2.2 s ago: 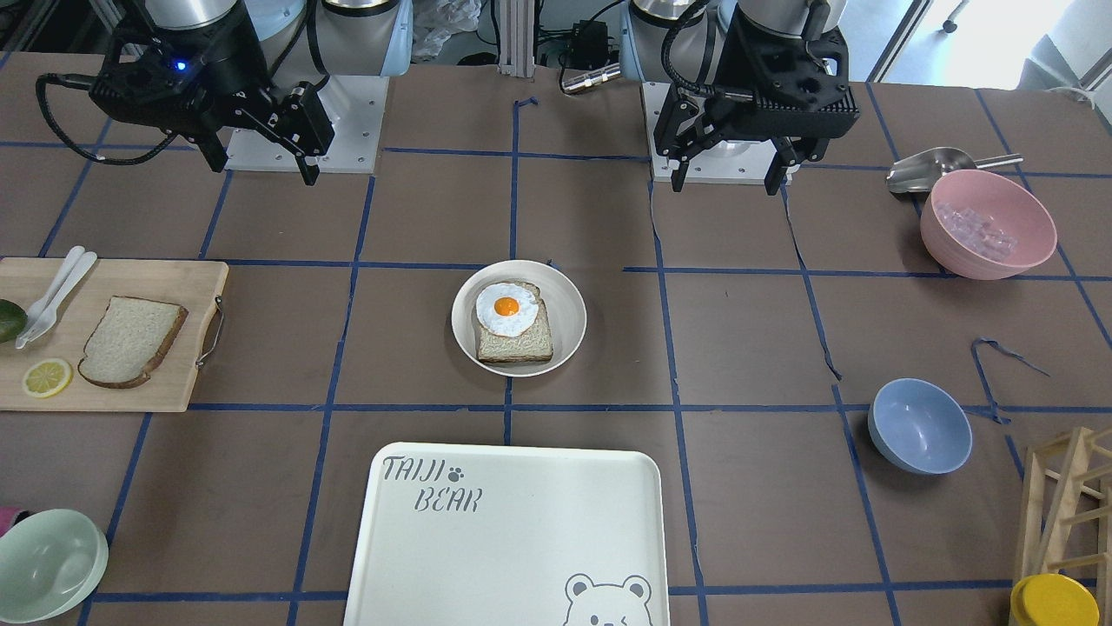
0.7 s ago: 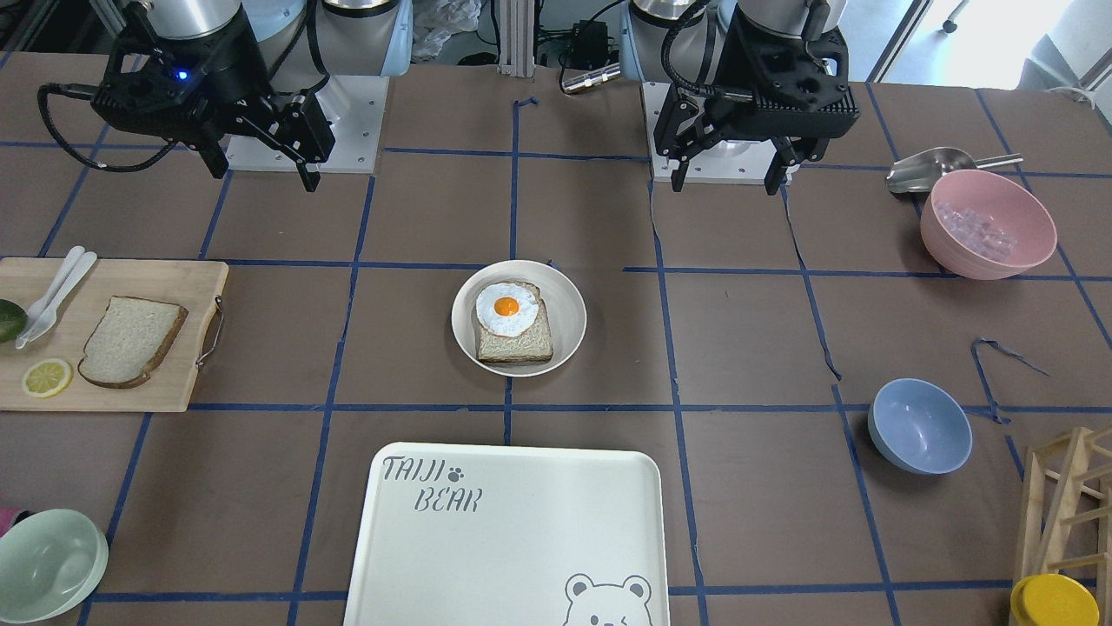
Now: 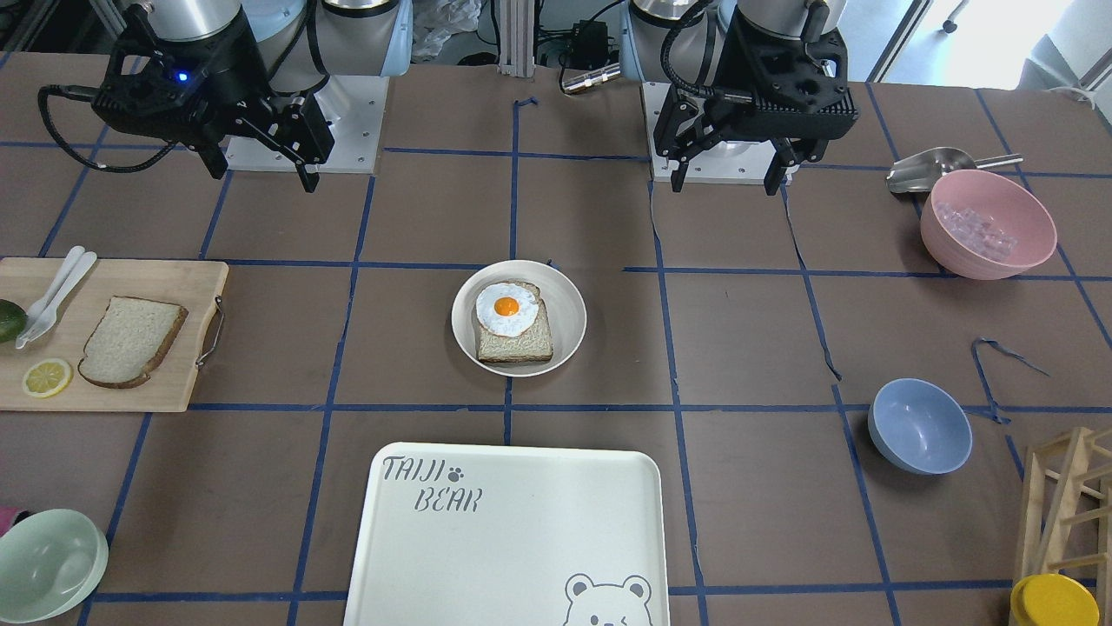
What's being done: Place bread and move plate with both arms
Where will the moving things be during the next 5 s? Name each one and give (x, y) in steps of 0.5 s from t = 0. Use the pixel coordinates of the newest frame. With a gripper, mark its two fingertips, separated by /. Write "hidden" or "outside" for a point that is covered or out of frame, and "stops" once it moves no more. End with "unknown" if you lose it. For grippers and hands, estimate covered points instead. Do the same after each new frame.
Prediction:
robot's right gripper: (310, 186)/(226, 174) (310, 187)/(227, 174) (308, 190)/(225, 177) (298, 211)/(215, 196) (244, 274)/(166, 253) (201, 317)/(131, 295) (174, 354)/(124, 338) (164, 367)/(120, 352) (159, 373)/(119, 358) (160, 374)/(126, 361) (148, 371)/(140, 368)

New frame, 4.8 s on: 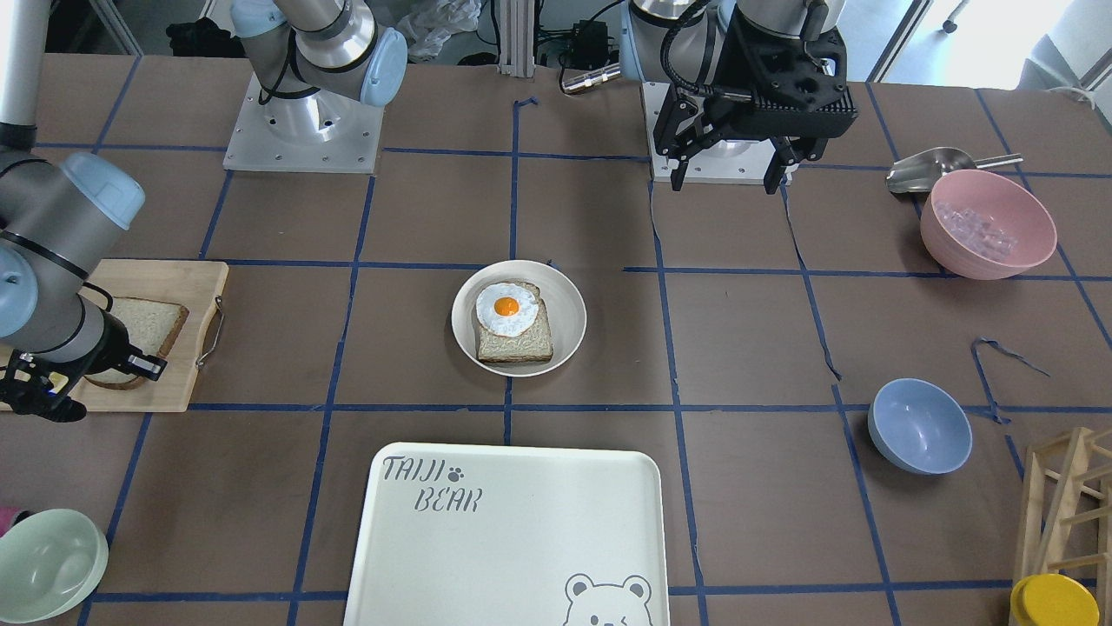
plain bread slice: (132, 341) (132, 341) (154, 331) (178, 320) (302, 300) (431, 279) (502, 276) (507, 293) (511, 310) stops
robot's right gripper: (152, 372)/(138, 366) (142, 368)/(137, 367) (134, 349)/(130, 347) (185, 325)/(181, 324) (357, 302)/(354, 301) (471, 272)/(468, 271) (501, 272)/(498, 270) (508, 290)/(506, 288) (518, 299)/(513, 295) (523, 327)/(484, 303) (481, 321)/(410, 306)

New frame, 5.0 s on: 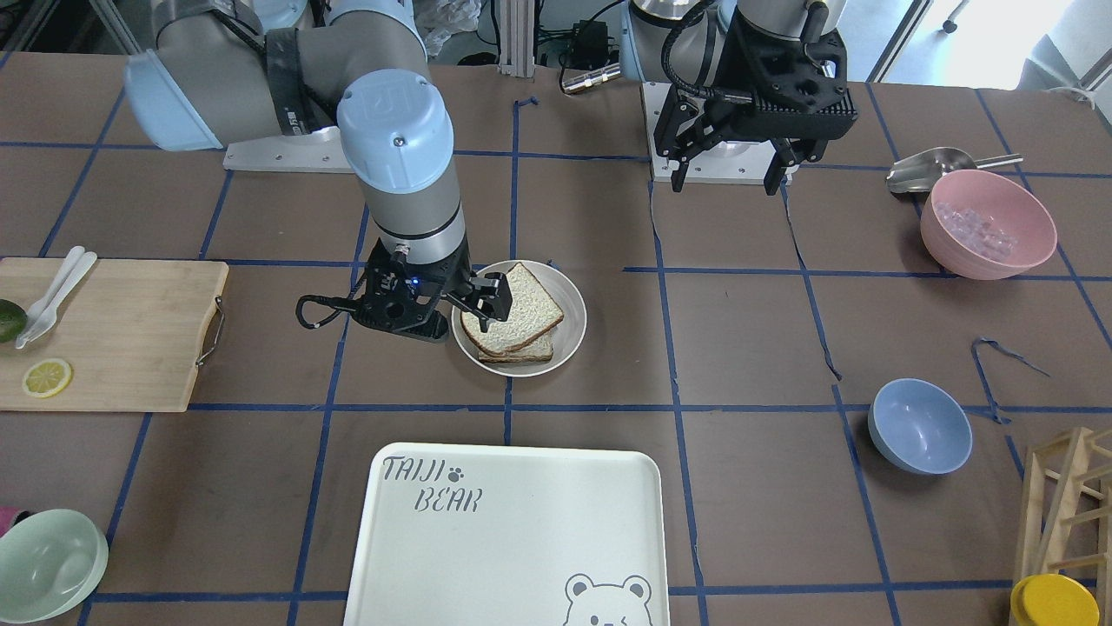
robot's left gripper: (764, 189)/(679, 186) (764, 189)/(679, 186) (764, 188)/(680, 186) (764, 188)/(679, 186) (764, 188)/(680, 186) (764, 188)/(680, 186) (761, 193)/(677, 190) (732, 226)/(656, 223) (686, 276)/(620, 273) (653, 306)/(591, 301) (635, 305)/(577, 299)
robot's right gripper: (483, 321)/(413, 306) (421, 284)/(344, 279) (339, 252)/(254, 251) (305, 236)/(217, 237) (311, 210)/(223, 212) (315, 195)/(228, 198) stops

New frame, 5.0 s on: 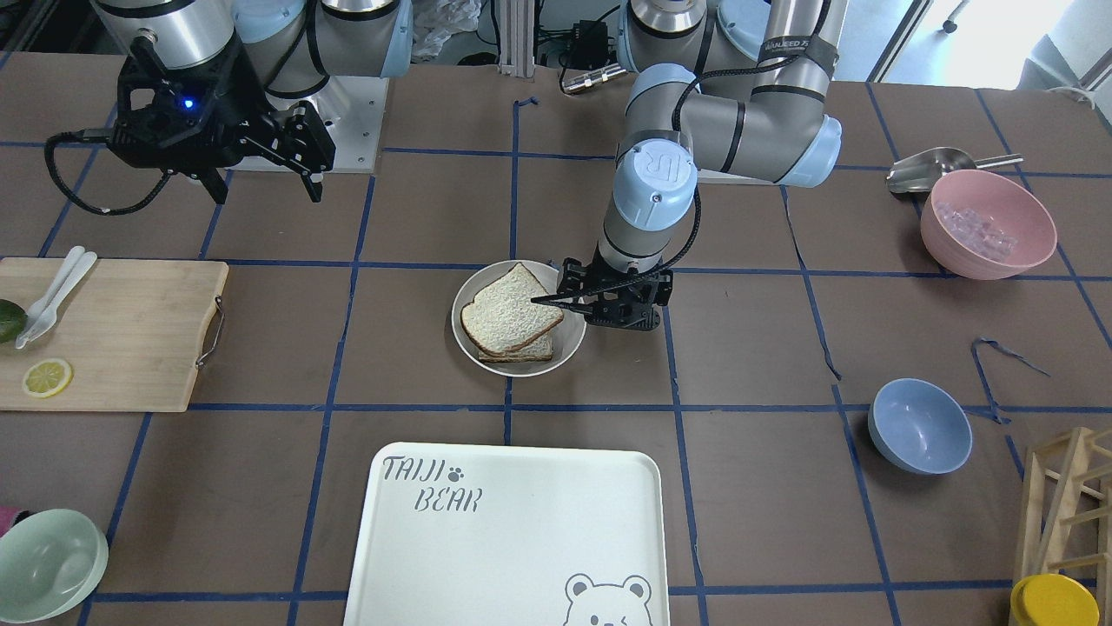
plain bread slice: (513, 311) (514, 311) (516, 311) (520, 313) (527, 319) (547, 353) (542, 416) (527, 489) (515, 547) (511, 560) (511, 562)
round white plate: (518, 318) (520, 318) (522, 318) (527, 321) (534, 328) (557, 362) (553, 424) (539, 497) (527, 553) (520, 559) (520, 560)
bread slice with fried egg: (513, 323) (515, 323) (517, 323) (522, 325) (529, 331) (550, 367) (546, 431) (532, 505) (520, 562) (515, 571) (514, 572)
robot's left gripper: (635, 306)/(577, 299) (629, 308)/(573, 303) (612, 312)/(579, 310) (594, 313)/(584, 313) (602, 317)/(599, 317) (631, 338)/(628, 338) (640, 413)/(638, 413) (627, 489)/(624, 489) (599, 531)/(596, 532) (608, 529)/(580, 533) (644, 418)/(579, 421)

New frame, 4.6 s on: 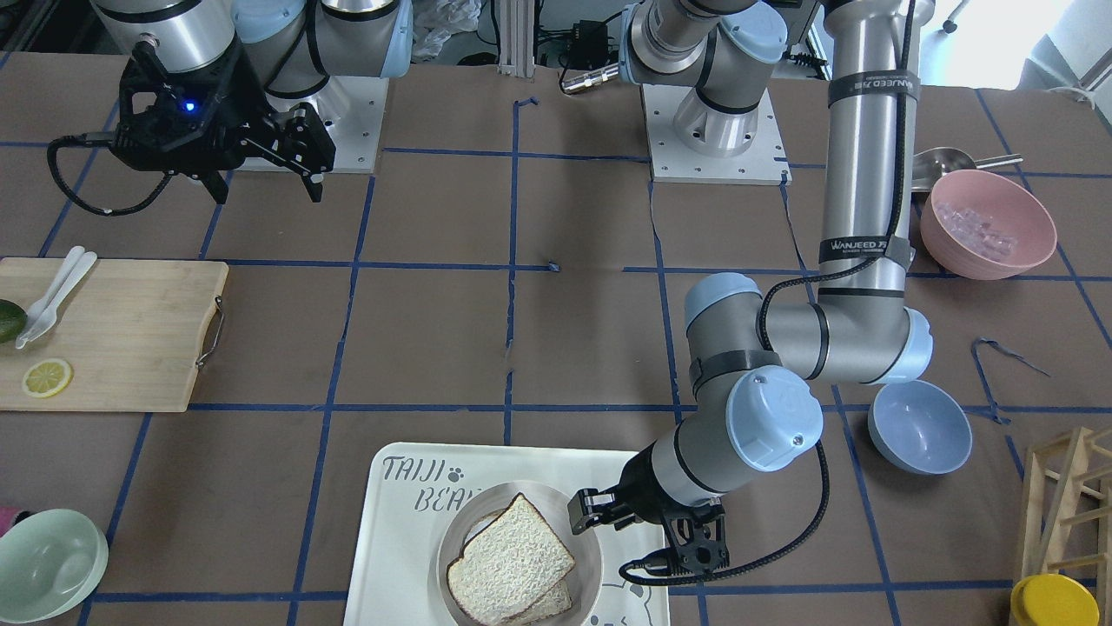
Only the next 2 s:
robot's left gripper: (611, 521)/(578, 525) (648, 399)/(582, 401) (695, 258)/(621, 255) (743, 214)/(660, 208) (751, 210)/(667, 204)

